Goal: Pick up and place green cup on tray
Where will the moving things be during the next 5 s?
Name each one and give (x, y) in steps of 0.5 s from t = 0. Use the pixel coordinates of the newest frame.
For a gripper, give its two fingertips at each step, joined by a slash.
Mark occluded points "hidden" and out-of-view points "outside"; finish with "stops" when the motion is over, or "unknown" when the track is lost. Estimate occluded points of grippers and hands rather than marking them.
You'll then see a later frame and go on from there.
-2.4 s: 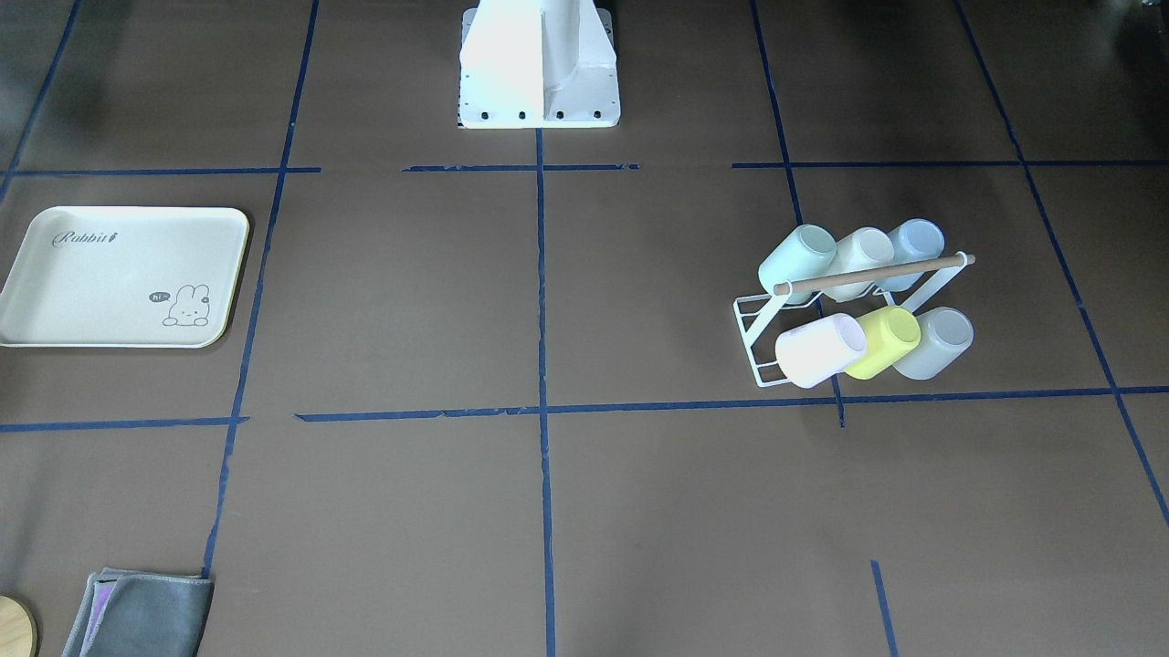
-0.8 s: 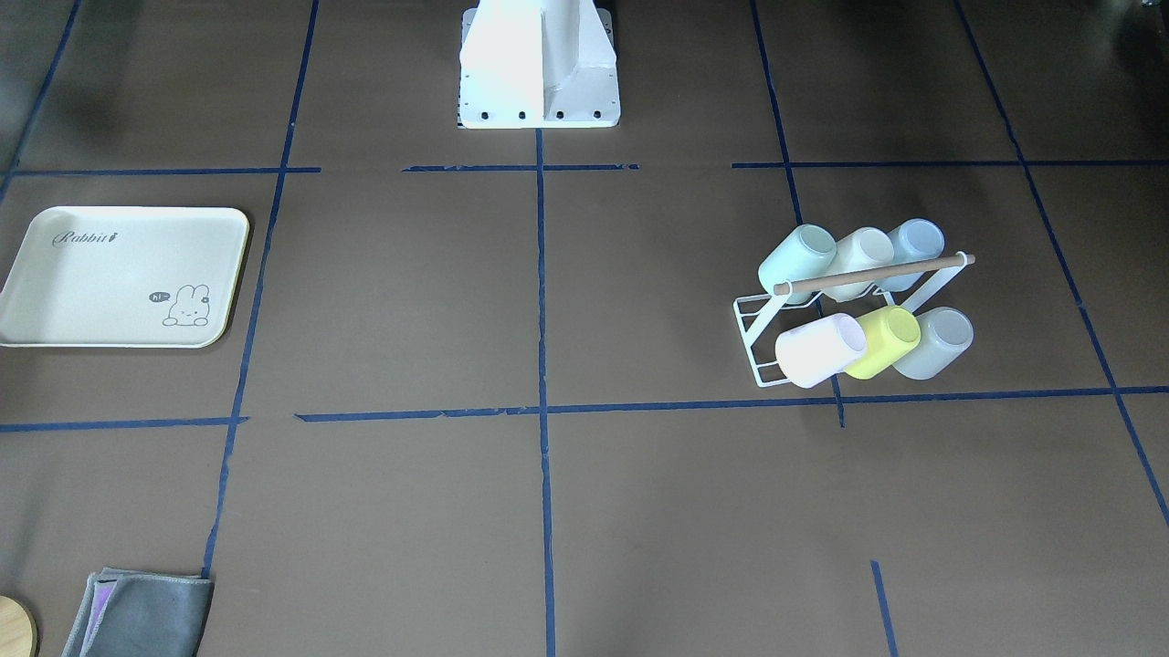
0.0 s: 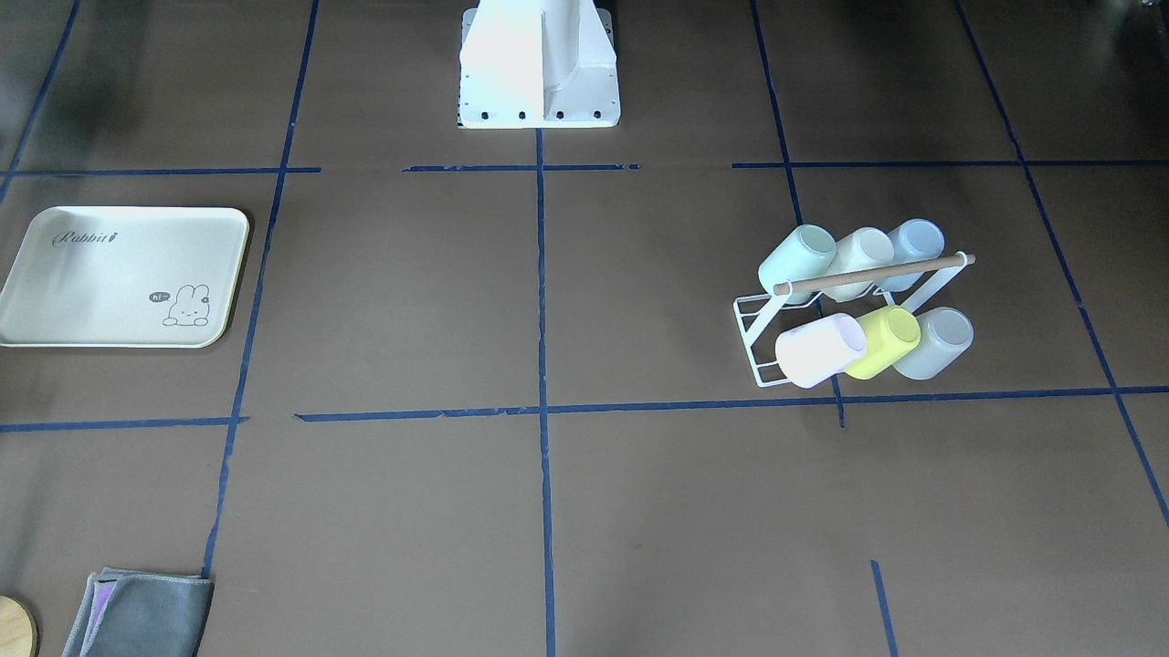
white rabbit tray: (122, 276) (122, 276) (122, 276) (122, 276) (122, 276) (122, 277) (121, 280) (129, 279) (158, 279) (205, 283) (301, 290)
robot's right gripper: outside (30, 276)/outside (60, 270)/(3, 270) (66, 269)/(10, 268) (66, 271)/(15, 269) (59, 274)/(27, 273) (52, 275)/(42, 275) (52, 276)/(48, 276) (67, 272)/(64, 272) (100, 268)/(97, 268) (195, 281)/(193, 282)

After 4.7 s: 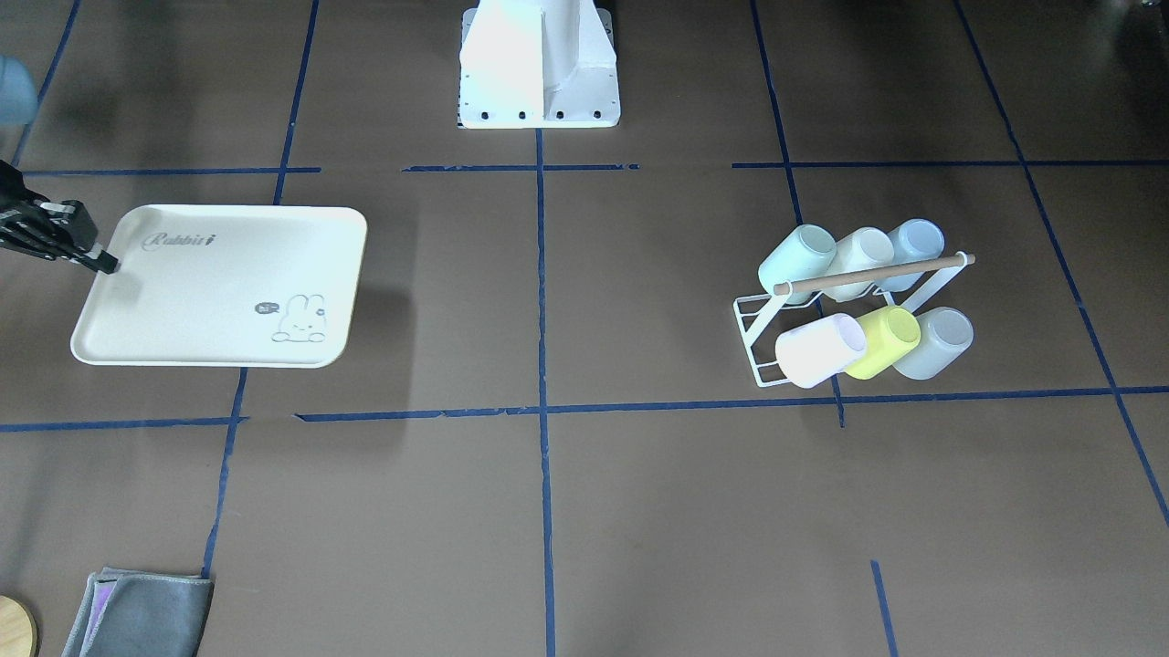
white rabbit tray: (221, 285) (341, 293) (461, 301) (520, 295) (545, 290) stops
robot's left gripper: outside outside outside outside outside outside outside outside/(1138, 239) (1125, 229)/(1037, 208) (963, 211)/(957, 188) (822, 220)/(857, 198)
robot's right gripper: (124, 273)/(121, 274) (242, 285)/(239, 286) (370, 292)/(367, 293) (440, 278)/(437, 279) (451, 275)/(443, 277) (454, 266)/(402, 275) (365, 277)/(297, 278) (223, 299)/(139, 303) (122, 302)/(35, 309) (86, 296)/(3, 304) (25, 282)/outside

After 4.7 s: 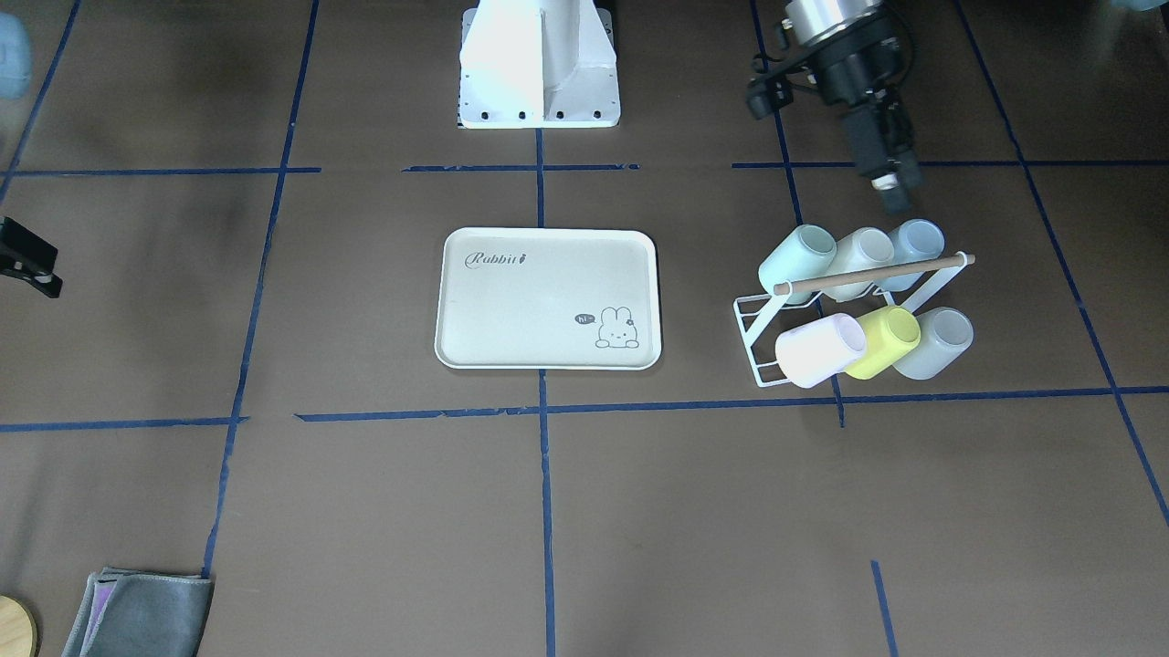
robot's left gripper: (899, 210)/(913, 188) (798, 221)/(840, 199) (771, 238)/(821, 214) (765, 253)/(816, 227) (766, 268)/(814, 242) (772, 278)/(819, 251) (782, 283)/(826, 257) (786, 284)/(825, 261) (790, 285)/(824, 264) (791, 283)/(826, 262) (791, 274)/(828, 253)
robot's right gripper: (60, 290)/outside (20, 283)/outside (17, 290)/outside outside outside stops

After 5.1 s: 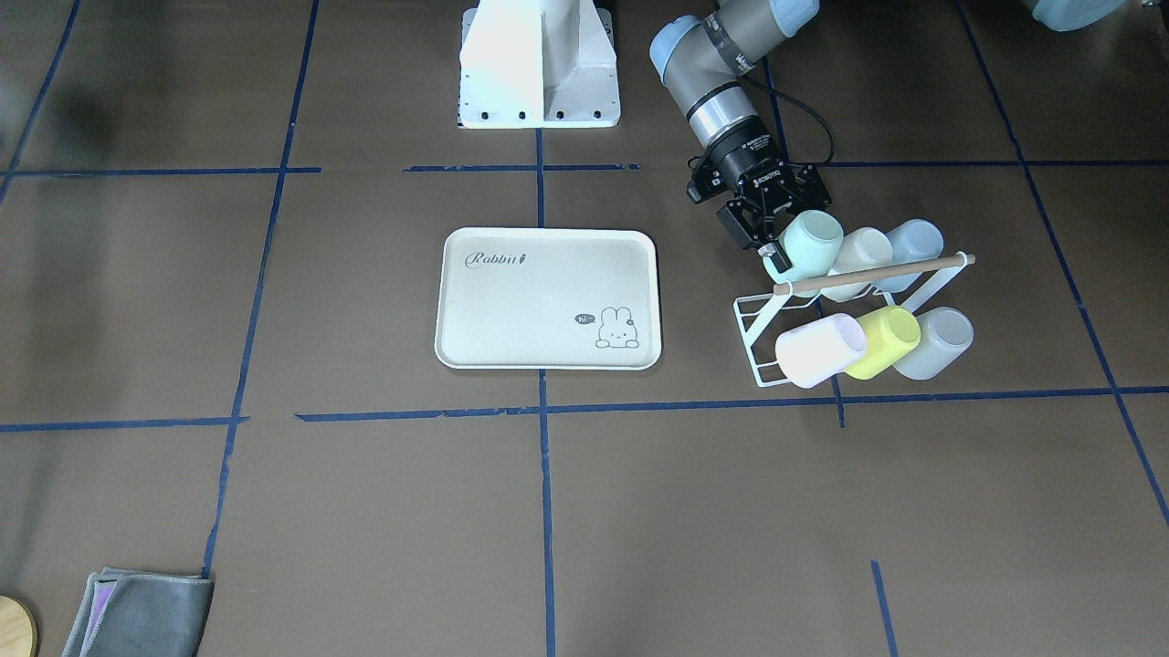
pale green cup: (802, 250) (807, 246) (824, 225) (850, 192) (792, 160) (724, 129) (677, 166) (633, 210) (588, 254) (559, 276) (537, 291)
robot's left gripper: (792, 271)/(830, 251) (808, 261)/(846, 242) (836, 245)/(874, 225) (842, 202)/(880, 188) (800, 149)/(818, 149) (741, 132)/(718, 136) (670, 151)/(628, 148) (624, 218)/(575, 204) (604, 273)/(559, 253) (580, 294)/(537, 271) (557, 311)/(517, 287)

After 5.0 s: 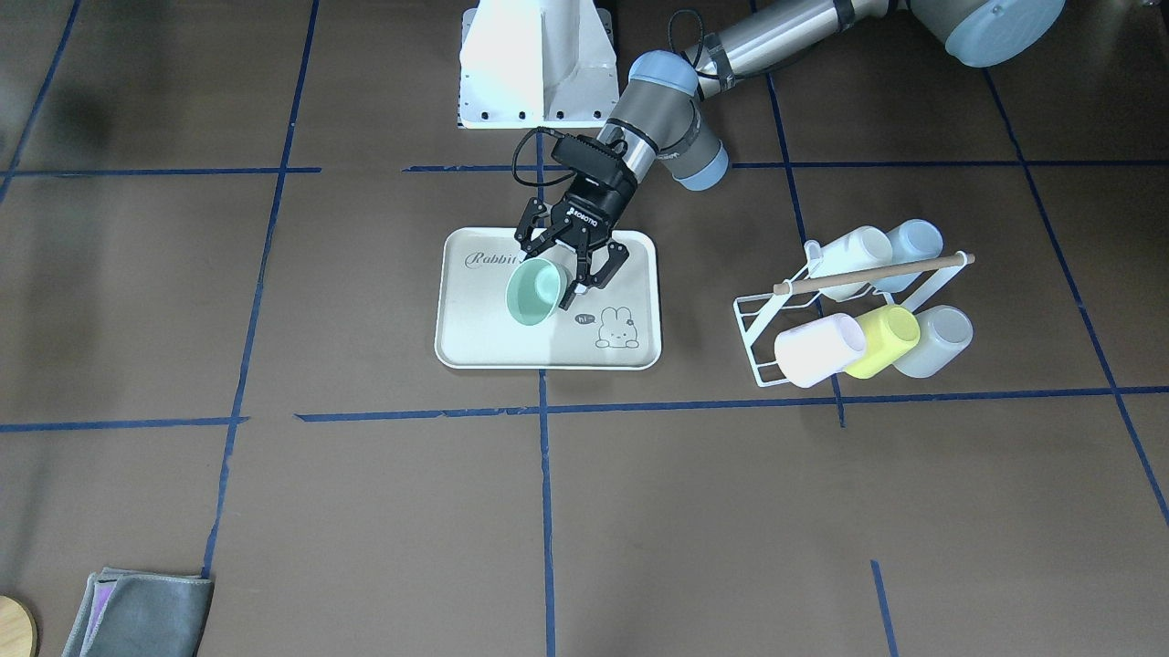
pale green cup: (537, 290) (534, 296) (539, 299) (542, 303) (538, 312) (534, 321) stops
robot's left gripper: (558, 310)/(517, 286) (553, 314)/(513, 290) (557, 316)/(517, 293) (563, 319)/(524, 297) (565, 318)/(522, 294) (571, 317)/(518, 286) (555, 299)/(500, 264) (539, 262)/(478, 219) (648, 305)/(578, 252) (932, 349)/(846, 293) outside/(1124, 259)

